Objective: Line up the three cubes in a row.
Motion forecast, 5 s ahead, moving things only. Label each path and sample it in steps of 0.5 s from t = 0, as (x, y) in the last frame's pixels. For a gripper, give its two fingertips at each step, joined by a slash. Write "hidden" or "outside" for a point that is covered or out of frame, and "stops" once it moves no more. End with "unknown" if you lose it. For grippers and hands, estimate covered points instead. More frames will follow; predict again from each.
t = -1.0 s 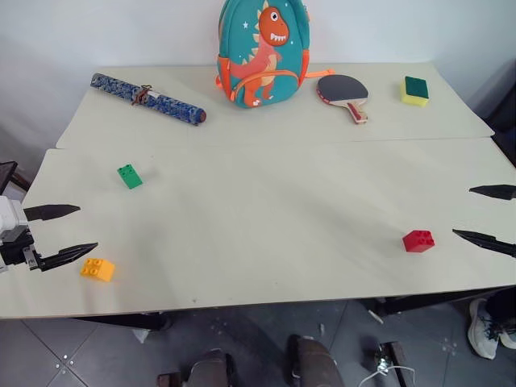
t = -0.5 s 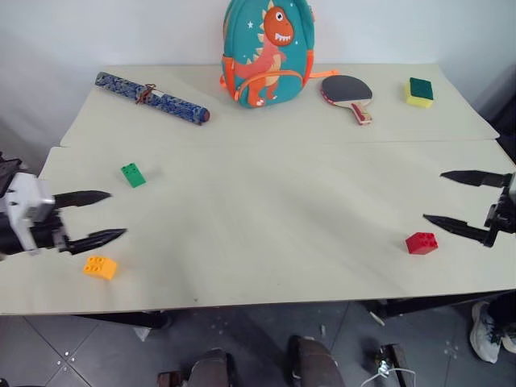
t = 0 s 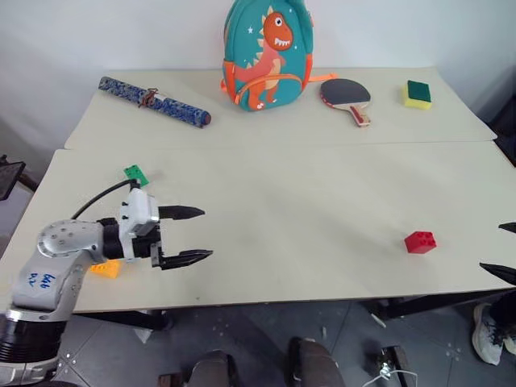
red block: (420, 242) (420, 242) (406, 237) (334, 210) (288, 220) stops
yellow block: (98, 270) (98, 270) (98, 270) (98, 270) (98, 270) (98, 270) (98, 270) (98, 270) (112, 258) (179, 232) (250, 219)
left gripper: (206, 212)/(214, 252) (223, 217)/(231, 257) (225, 215)/(232, 256) (217, 217)/(226, 257) (208, 215)/(219, 255) (173, 204)/(191, 242) (86, 265)/(114, 289) (60, 291)/(96, 303) (99, 264)/(130, 268) (171, 230)/(186, 240) (247, 212)/(250, 229)
right gripper: (497, 226)/(479, 264) (431, 221)/(422, 256) (404, 219)/(402, 249) (334, 201)/(333, 219) (291, 208)/(290, 231) (297, 206)/(300, 239) (296, 213)/(298, 256) (295, 219)/(298, 267) (296, 225)/(299, 273) (320, 227)/(317, 273) (347, 221)/(336, 264)

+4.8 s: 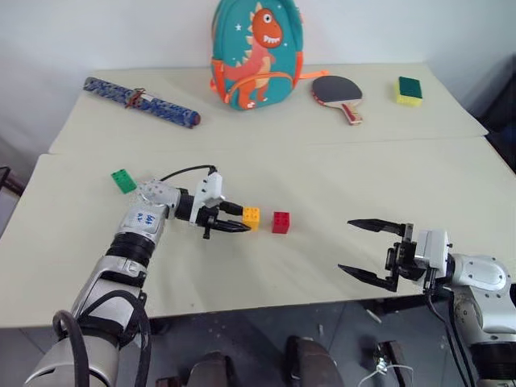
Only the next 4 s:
green block: (131, 177) (131, 177) (131, 177) (131, 177) (134, 176) (137, 175) (152, 173) (196, 205) (205, 218)
left gripper: (248, 211)/(251, 228) (246, 213)/(249, 231) (201, 200)/(204, 236) (60, 246)/(101, 246) (88, 216)/(118, 216) (115, 187)/(135, 187) (144, 166)/(161, 168) (198, 195)/(205, 209) (210, 207)/(212, 225)
right gripper: (347, 222)/(337, 265) (348, 219)/(334, 262) (328, 209)/(316, 252) (302, 186)/(289, 227) (300, 191)/(287, 232) (297, 196)/(286, 237) (300, 201)/(289, 242) (314, 205)/(301, 246) (321, 206)/(307, 246)

